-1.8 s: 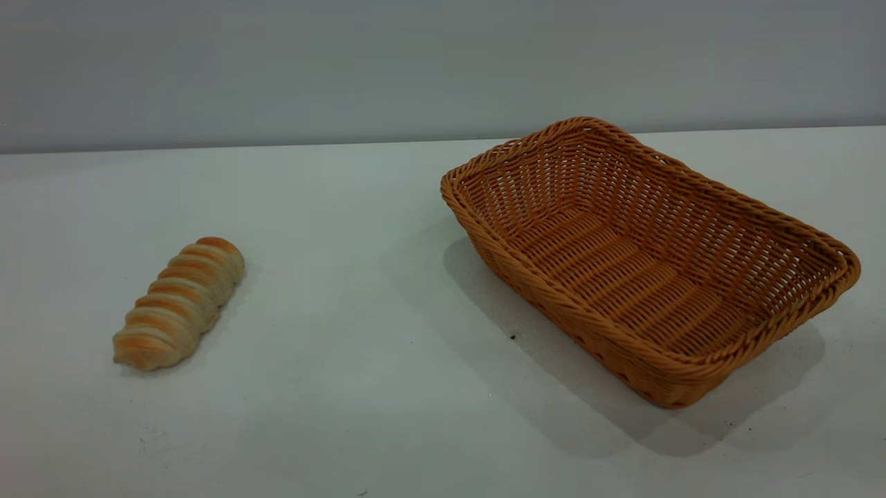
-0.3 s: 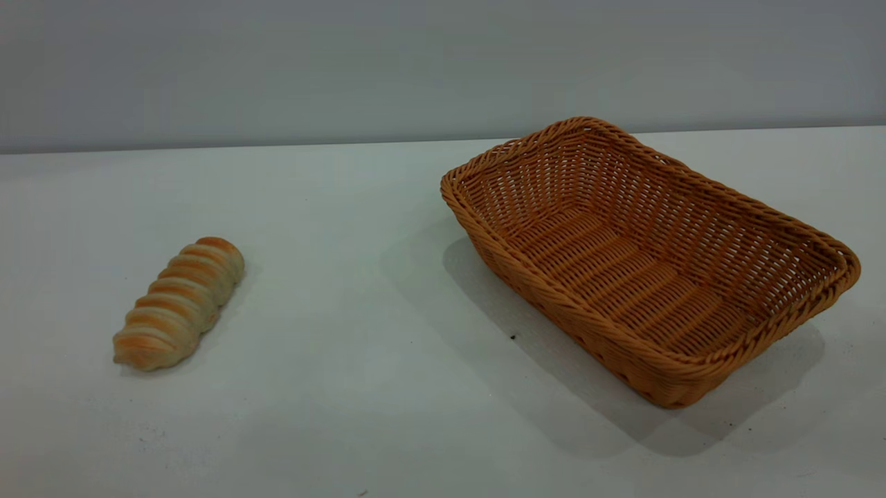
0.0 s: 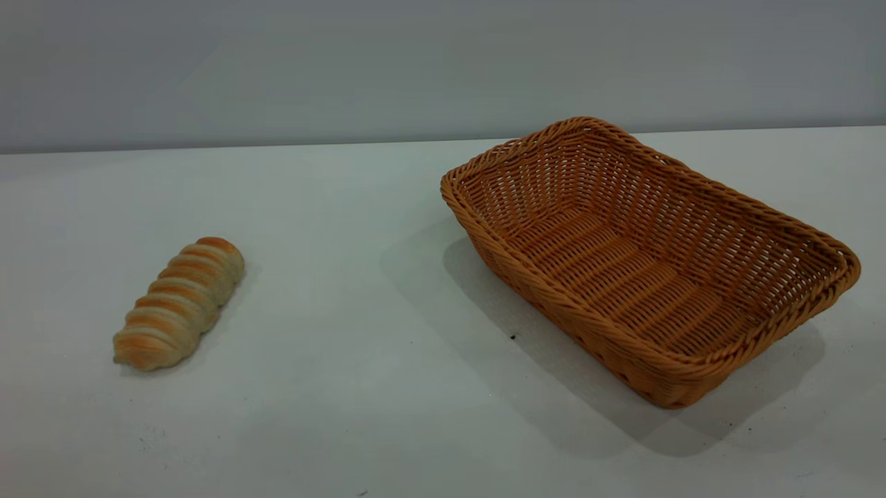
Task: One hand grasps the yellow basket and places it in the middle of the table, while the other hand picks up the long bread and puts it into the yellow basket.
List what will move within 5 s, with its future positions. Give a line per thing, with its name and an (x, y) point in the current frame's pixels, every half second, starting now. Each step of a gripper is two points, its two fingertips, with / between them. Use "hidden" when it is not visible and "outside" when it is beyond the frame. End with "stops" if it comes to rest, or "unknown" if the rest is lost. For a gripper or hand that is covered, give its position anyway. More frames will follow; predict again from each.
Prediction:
yellow-brown wicker basket: (647, 263) (647, 263) (647, 263) (647, 263) (647, 263) (647, 263) (647, 263) (647, 263) (647, 263) (624, 270) (588, 262)
robot's left gripper: outside outside outside outside (41, 1)/(90, 23) (93, 33)/(135, 54) (116, 30)/(157, 49) (124, 46)/(165, 63) stops
robot's right gripper: outside outside outside outside (851, 143)/outside (854, 168)/outside (841, 234)/outside (793, 266)/(857, 302) (750, 303)/(808, 340) (741, 335)/(777, 359) (754, 337)/(759, 339)

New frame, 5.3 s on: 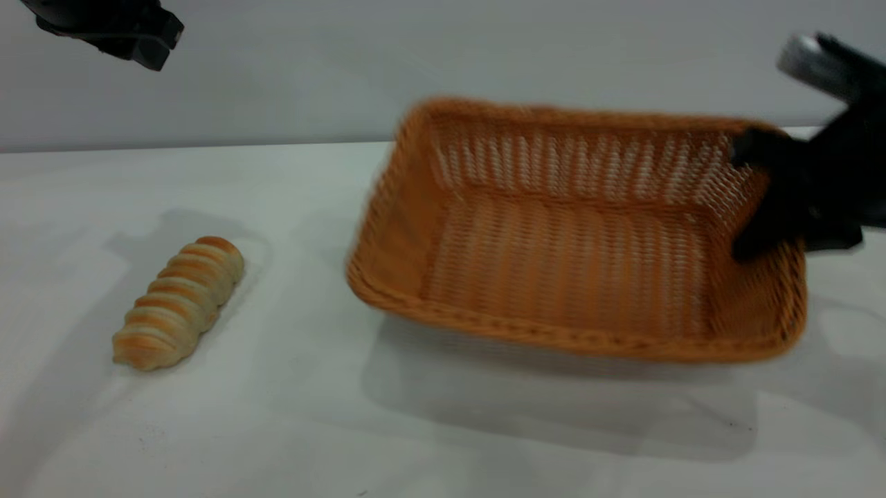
yellow-brown wicker basket: (579, 232) (495, 199) (421, 255) (392, 274) (390, 286) (387, 291) stops
robot's left gripper: (127, 43)/(166, 59) (126, 47)/(165, 63) (125, 49)/(164, 64) (125, 49)/(164, 65) (125, 49)/(164, 65) (125, 49)/(164, 65) (125, 51)/(164, 66) (119, 67)/(158, 83) (153, 205)/(189, 215) (179, 244)/(209, 249) (155, 250)/(185, 251)
robot's right gripper: (743, 258)/(747, 259) (661, 207)/(665, 209) (581, 268)/(585, 270) (555, 281)/(559, 282) (555, 297)/(559, 299) (540, 289)/(561, 298) (540, 240)/(578, 253) (652, 112)/(693, 125) outside outside outside

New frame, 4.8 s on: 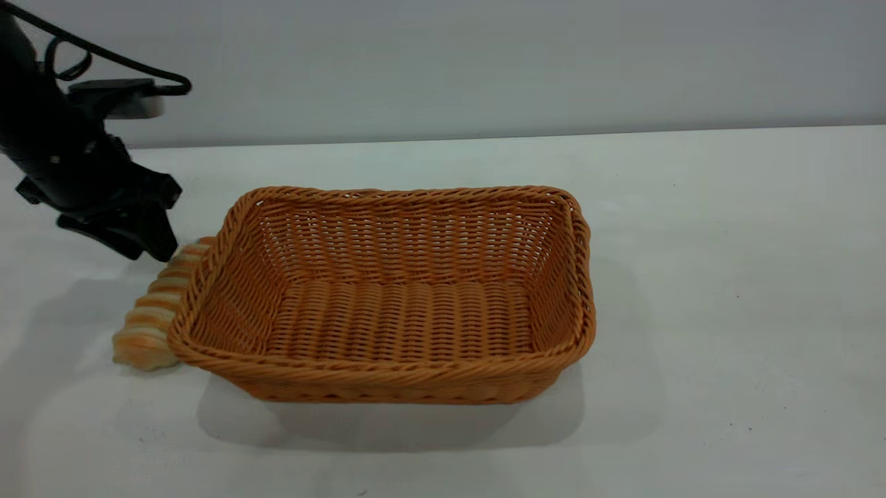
long ridged bread: (180, 303) (180, 303) (180, 303) (197, 246) (226, 150) (322, 118) (387, 189) (402, 262) (417, 291) stops
robot's left gripper: (145, 249)/(176, 251) (178, 272)/(206, 272) (194, 278)/(196, 278) (166, 214)/(169, 214) (169, 95)/(171, 96) (326, 64)/(328, 64) (394, 175)/(396, 176) (390, 193)/(401, 196) (363, 50)/(390, 55) outside outside

